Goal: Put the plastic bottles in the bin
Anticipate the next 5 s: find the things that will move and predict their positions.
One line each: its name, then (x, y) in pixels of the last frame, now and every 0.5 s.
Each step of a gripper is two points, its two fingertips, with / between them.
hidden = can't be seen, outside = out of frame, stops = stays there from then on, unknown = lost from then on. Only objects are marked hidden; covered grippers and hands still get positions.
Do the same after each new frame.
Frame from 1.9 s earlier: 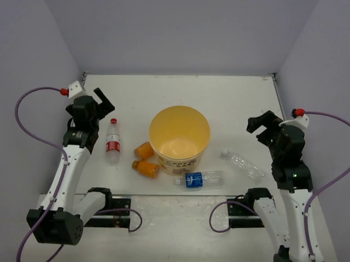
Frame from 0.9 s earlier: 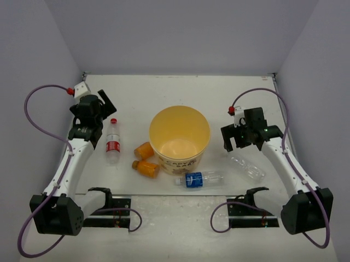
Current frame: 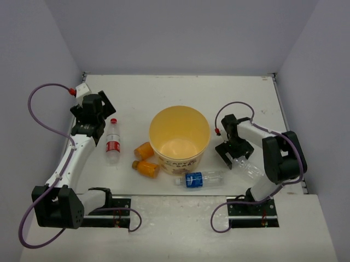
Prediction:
clear unlabelled bottle: (244, 165) (245, 160) (248, 120) (226, 109) (195, 134) (183, 144) stops
red-label bottle: (113, 142) (113, 142) (113, 142) (113, 142) (113, 142) (113, 142) (113, 142) (113, 143) (112, 142) (116, 115) (139, 90)
robot's left gripper: (89, 116)/(107, 106) (88, 116)/(106, 106) (90, 116)/(108, 106) (96, 116)/(114, 107) (100, 127)/(117, 118) (101, 131)/(118, 122) (103, 135)/(119, 126) (104, 140)/(119, 133) (106, 139)/(115, 135) (98, 113)/(108, 106) (130, 75)/(140, 76)
robot's right gripper: (231, 168)/(246, 159) (235, 163)/(245, 157) (240, 118)/(254, 115) (221, 100)/(232, 89) (179, 126)/(185, 113) (185, 118)/(198, 103) (222, 93)/(243, 93) (231, 117)/(249, 126) (231, 123)/(248, 132) (233, 123)/(250, 132) (231, 126)/(247, 135)

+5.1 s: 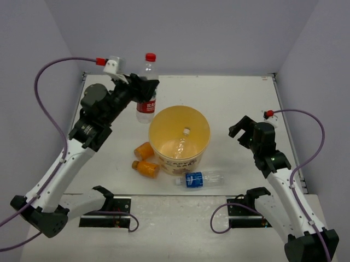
red-label bottle: (147, 90) (169, 105) (172, 113) (163, 140) stops
blue-label bottle: (201, 180) (201, 180) (201, 180) (201, 180) (201, 180) (201, 180) (201, 180) (200, 180) (200, 182) (208, 179) (242, 133)
robot's left gripper: (147, 78)/(158, 80) (175, 93)/(183, 99) (174, 102)/(185, 109) (170, 100)/(185, 112) (150, 96)/(170, 101) (115, 100)/(136, 96) (110, 108)/(131, 102) (110, 109)/(130, 103) (106, 111)/(126, 104) (104, 112)/(124, 104) (107, 113)/(127, 106)
robot's right gripper: (231, 128)/(246, 137) (227, 142)/(243, 152) (224, 149)/(240, 157) (226, 152)/(242, 162) (222, 168)/(238, 180) (215, 169)/(229, 183) (211, 169)/(224, 184) (208, 170)/(221, 185) (206, 172)/(216, 185) (215, 164)/(222, 174) (252, 123)/(260, 133)

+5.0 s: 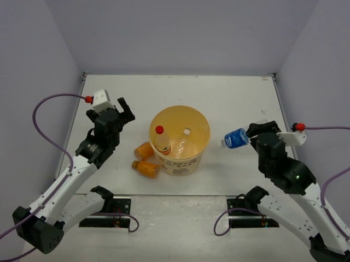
blue-label bottle: (244, 135) (221, 97) (196, 112) (192, 137) (192, 141) stops
orange juice bottle: (147, 150) (147, 150) (147, 150) (147, 150) (147, 150) (148, 150) (148, 150) (148, 150) (138, 123) (150, 92) (176, 107)
robot's left gripper: (107, 113)/(127, 106) (111, 117)/(131, 110) (116, 136)/(134, 129) (124, 142)/(142, 136) (128, 145)/(145, 140) (133, 152)/(151, 149) (139, 152)/(151, 150) (140, 152)/(152, 151) (130, 131)/(143, 128) (149, 98)/(162, 100) (169, 113)/(181, 120)
robot's right gripper: (252, 123)/(260, 133) (233, 75)/(247, 75) (185, 113)/(195, 103) (184, 119)/(200, 104) (228, 88)/(249, 94) (232, 100)/(252, 108) (234, 101)/(252, 110) (235, 104)/(253, 113) stops

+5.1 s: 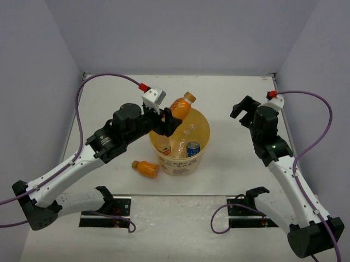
red-label bottle: (162, 142) (167, 152) (168, 154) (168, 154) (168, 154) (170, 154) stops
orange juice bottle: (180, 109) (168, 132) (165, 139) stops
orange juice bottle: (146, 169) (146, 169) (146, 169) (146, 169) (147, 168) (151, 166) (146, 162) (128, 120) (171, 109) (184, 120) (183, 136)
robot's left gripper: (169, 113)/(181, 120) (161, 117)/(178, 128) (125, 132)/(145, 125) (118, 159)/(135, 146) (133, 171)/(148, 158) (140, 169)/(153, 157) (142, 164)/(151, 157) (120, 123)/(129, 113) (156, 91)/(169, 91) (185, 110)/(196, 116) (180, 111)/(197, 122)
robot's right gripper: (235, 106)/(253, 115) (235, 106)/(253, 115) (235, 106)/(253, 115) (234, 107)/(253, 116) (235, 107)/(253, 116) (235, 107)/(253, 116) (235, 107)/(253, 116) (235, 108)/(253, 116) (218, 108)/(233, 114) (207, 109)/(219, 114) (207, 109)/(219, 114)

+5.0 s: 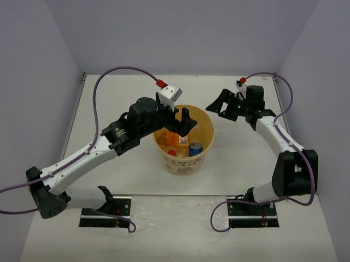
robot's left gripper: (180, 111)/(197, 122) (165, 96)/(187, 103) (127, 72)/(149, 70) (119, 87)/(137, 82) (134, 97)/(149, 94) (144, 98)/(158, 98) (169, 104)/(181, 109) (170, 109)/(182, 114) (166, 110)/(179, 114) (163, 109)/(177, 113) (161, 112)/(175, 116)
robot's right gripper: (207, 109)/(219, 114) (207, 109)/(219, 114) (207, 109)/(219, 115) (207, 110)/(219, 115) (208, 111)/(220, 116) (210, 113)/(223, 118) (212, 115)/(227, 120) (213, 116)/(228, 121) (216, 116)/(231, 121) stops

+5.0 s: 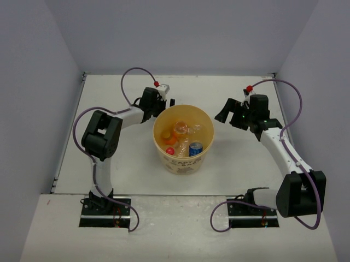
clear unlabelled bottle: (184, 145) (184, 145) (184, 145) (184, 145) (184, 145) (183, 145) (172, 148) (141, 158) (139, 158) (147, 151) (149, 150)
red-label bottle: (171, 152) (171, 152) (171, 152) (171, 152) (171, 152) (170, 152) (158, 153) (125, 154) (123, 153) (130, 148) (131, 148)
blue-label bottle: (196, 141) (196, 141) (196, 141) (196, 141) (196, 141) (195, 141) (184, 145) (152, 156) (150, 156) (158, 149) (159, 149)
orange juice bottle: (170, 138) (170, 138) (170, 138) (170, 138) (170, 138) (169, 138) (160, 140) (135, 144) (133, 144) (138, 139) (140, 138)
orange juice bottle: (180, 130) (180, 130) (180, 130) (180, 130) (180, 130) (180, 130) (171, 132) (144, 139) (143, 139) (149, 132) (150, 132)
yellow bin: (183, 139) (183, 139) (183, 139) (183, 139) (183, 139) (182, 139) (170, 142) (137, 150) (135, 149) (143, 143) (145, 143)
robot's left gripper: (161, 112)/(175, 116) (160, 113)/(174, 116) (160, 112)/(174, 115) (160, 112)/(175, 116) (162, 112)/(177, 116) (164, 112)/(178, 117) (164, 105)/(179, 110) (161, 102)/(177, 107) (163, 101)/(178, 105) (170, 106)/(186, 108) (170, 109)/(186, 111)
robot's right gripper: (216, 117)/(231, 122) (216, 118)/(231, 122) (216, 118)/(231, 123) (216, 118)/(231, 123) (216, 117)/(231, 122) (216, 118)/(231, 123) (194, 142)/(209, 144) (165, 149)/(181, 148) (191, 129)/(207, 132) (209, 129)/(226, 133) (211, 130)/(228, 134)

